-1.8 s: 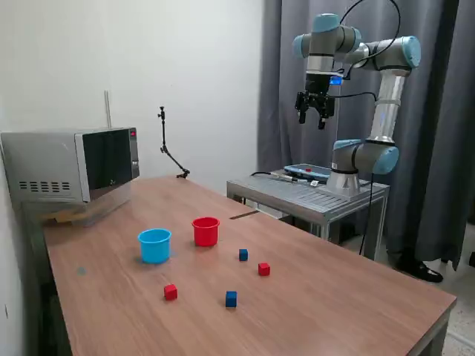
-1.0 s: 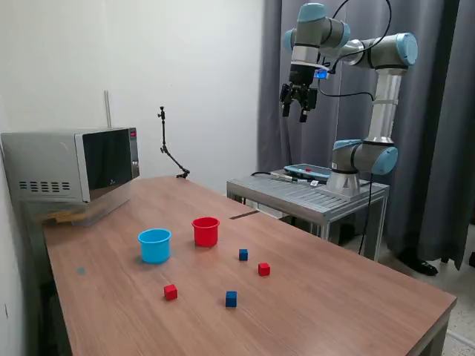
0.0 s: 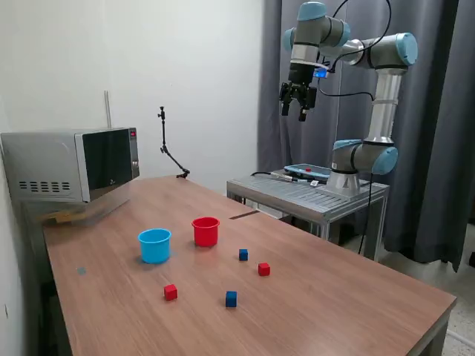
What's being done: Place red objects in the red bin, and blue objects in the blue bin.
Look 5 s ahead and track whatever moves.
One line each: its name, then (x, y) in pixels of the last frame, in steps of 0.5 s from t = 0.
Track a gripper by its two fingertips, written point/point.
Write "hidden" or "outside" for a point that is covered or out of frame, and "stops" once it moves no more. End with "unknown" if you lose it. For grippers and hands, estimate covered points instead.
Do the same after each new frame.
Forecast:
gripper: (286, 115)/(302, 120) (285, 114)/(302, 120) (286, 114)/(302, 120) (286, 114)/(302, 120) (286, 115)/(302, 120) (286, 116)/(302, 121) (286, 116)/(302, 121) (286, 116)/(302, 121) (286, 115)/(302, 120) (279, 124)/(295, 130) (266, 136)/(282, 142)

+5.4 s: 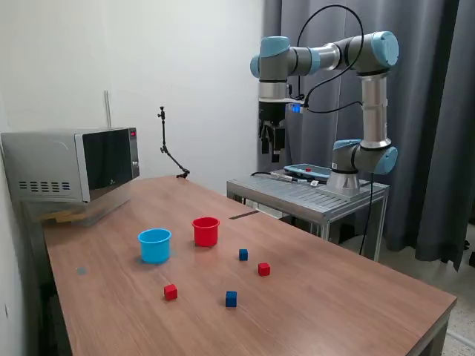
gripper: (266, 153)/(275, 161) (264, 174)/(269, 183) (271, 196)/(278, 207) (275, 209)/(282, 221) (264, 221)/(273, 234) (247, 227)/(252, 240) (242, 236)/(248, 249) (242, 237)/(249, 250) (247, 243)/(255, 257) (246, 244)/(252, 257) (245, 244)/(250, 258)

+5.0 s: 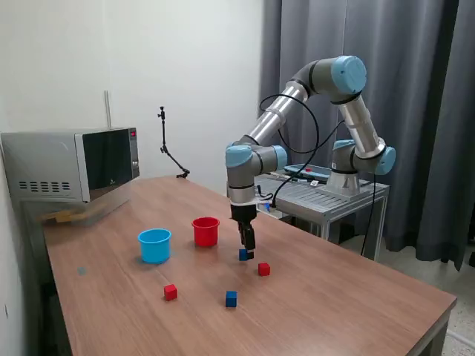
blue cube: (243, 255) (243, 255) (243, 255) (243, 255) (243, 255) (243, 255) (243, 255) (242, 252) (238, 244) (222, 225) (200, 212)
gripper: (245, 244)/(250, 258) (241, 248)/(246, 261) (244, 249)/(248, 263) (242, 249)/(247, 262) (242, 248)/(246, 262) (242, 248)/(246, 261) (242, 253)/(243, 257) (242, 255)/(242, 255) (237, 243)/(237, 243) (223, 225)/(223, 225) (197, 210)/(197, 210)

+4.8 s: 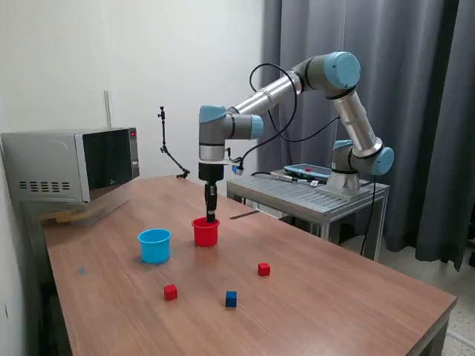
blue cube: (211, 218) (183, 202) (177, 211) (172, 217) (168, 221) (165, 225) (163, 229) (160, 229) (157, 226) (157, 225) hidden
gripper: (209, 218)/(209, 218) (182, 202)/(182, 202) (175, 212)/(175, 212) (171, 217)/(171, 217) (168, 225)/(168, 225) (164, 226)/(164, 226) (162, 230)/(162, 230) (160, 230)/(160, 230) (157, 227)/(157, 227) stops

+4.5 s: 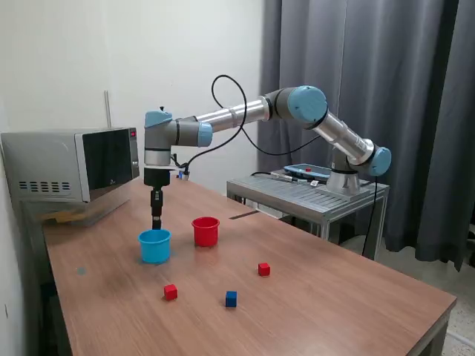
gripper: (156, 226)/(156, 226) (156, 226)/(156, 226) (156, 218)/(156, 226) (170, 206)/(175, 213) (232, 208)/(245, 217) (278, 220)/(284, 231) (301, 247)/(308, 265) (295, 259)/(307, 279) (271, 266)/(282, 285) (247, 267)/(258, 285) (237, 271)/(246, 290)

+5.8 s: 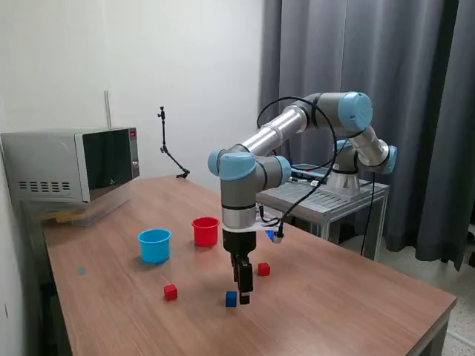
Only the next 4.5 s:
gripper: (239, 281)/(245, 302) (239, 289)/(244, 310) (238, 291)/(244, 313) (233, 287)/(238, 309) stops

